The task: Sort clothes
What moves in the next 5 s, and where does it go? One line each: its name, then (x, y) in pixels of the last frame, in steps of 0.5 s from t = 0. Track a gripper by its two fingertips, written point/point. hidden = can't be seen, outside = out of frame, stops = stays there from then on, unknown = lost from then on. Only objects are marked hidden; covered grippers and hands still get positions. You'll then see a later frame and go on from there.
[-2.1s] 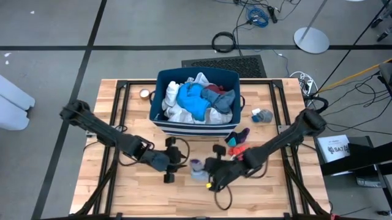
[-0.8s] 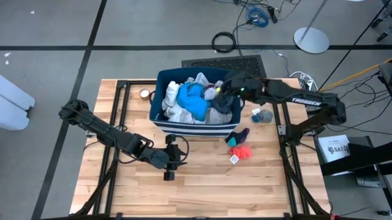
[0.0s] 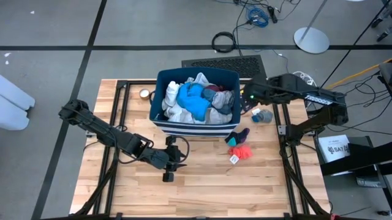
gray and blue socks: (263, 116) (263, 116) (263, 116) (262, 116) (261, 115) (256, 105) (240, 90) (210, 91) (197, 94) stops
robot's left gripper: (187, 157)/(186, 165) (187, 157)/(186, 165) (187, 157)/(186, 165) (187, 157)/(186, 165) (187, 157)/(186, 165) (187, 157)/(186, 165) (184, 157)/(184, 164) (185, 157)/(184, 165) (185, 157)/(184, 165) (184, 157)/(184, 165) (173, 153)/(173, 161)
robot's right gripper: (249, 98)/(257, 94) (260, 101)/(268, 100) (259, 115)/(266, 114) (258, 117)/(265, 116) (261, 123)/(263, 122) (255, 109)/(256, 109) (242, 86)/(242, 86) (212, 94)/(213, 94) (200, 92)/(205, 88) (208, 95)/(213, 90) (231, 117)/(236, 110)

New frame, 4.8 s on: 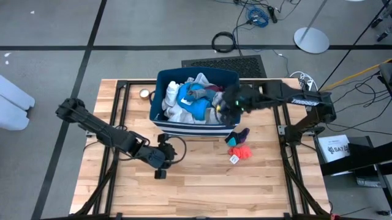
coral red socks: (240, 152) (240, 152) (240, 152) (240, 152) (239, 153) (240, 154) (235, 164) (227, 154) (215, 108) (208, 81) (207, 80)
robot's left gripper: (178, 155)/(177, 162) (169, 153)/(169, 161) stops
robot's right gripper: (220, 111)/(225, 104) (236, 141)/(241, 132) (251, 159)/(256, 152) (246, 155)/(251, 149) (239, 154)/(244, 149) (244, 157)/(247, 154) (242, 165)/(242, 165) (229, 163)/(229, 163) (219, 110)/(219, 109) (210, 81)/(210, 81) (211, 84)/(213, 83)

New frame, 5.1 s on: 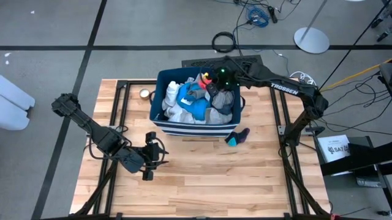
dark purple and teal socks: (237, 137) (237, 137) (237, 137) (237, 137) (237, 137) (238, 139) (239, 141) (232, 126) (223, 106) (214, 87) (216, 85)
robot's right gripper: (211, 84)/(214, 81) (220, 79)/(225, 76) (242, 98)/(247, 95) (247, 139)/(250, 135) (240, 142)/(241, 136) (239, 142)/(239, 137) (242, 145)/(242, 144) (243, 154)/(243, 154) (218, 150)/(218, 150) (213, 93)/(213, 93) (217, 88)/(217, 88)

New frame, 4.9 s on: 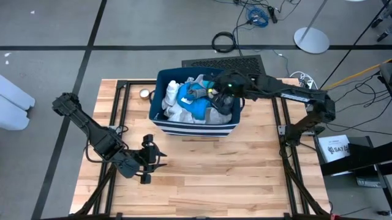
dark purple and teal socks: (214, 84) (221, 89) stops
robot's left gripper: (167, 156)/(167, 164) (167, 156)/(167, 164) (167, 156)/(167, 164) (167, 156)/(167, 164) (167, 154)/(167, 162) (167, 153)/(167, 161) (163, 152)/(163, 160) (153, 143)/(154, 151) (154, 151)/(153, 159) (162, 149)/(160, 157) (155, 137)/(153, 144)
robot's right gripper: (216, 86)/(216, 86) (224, 93)/(224, 93) (222, 97)/(225, 93) (222, 93)/(226, 87) (227, 102)/(231, 95) (248, 119)/(251, 111) (251, 147)/(251, 139) (248, 156)/(246, 149) (248, 144)/(247, 138) (250, 138)/(250, 131) (255, 139)/(253, 132)

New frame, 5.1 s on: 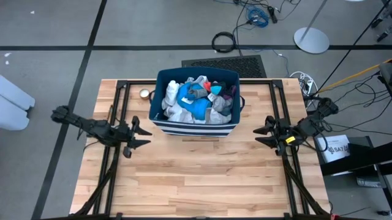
robot's left gripper: (153, 136)/(152, 143) (152, 131)/(151, 138) (153, 129)/(152, 136) (155, 129)/(154, 136) (156, 125)/(156, 132) stops
robot's right gripper: (255, 139)/(253, 132) (253, 134)/(251, 128) (249, 139)/(247, 132) (245, 138)/(244, 131) stops

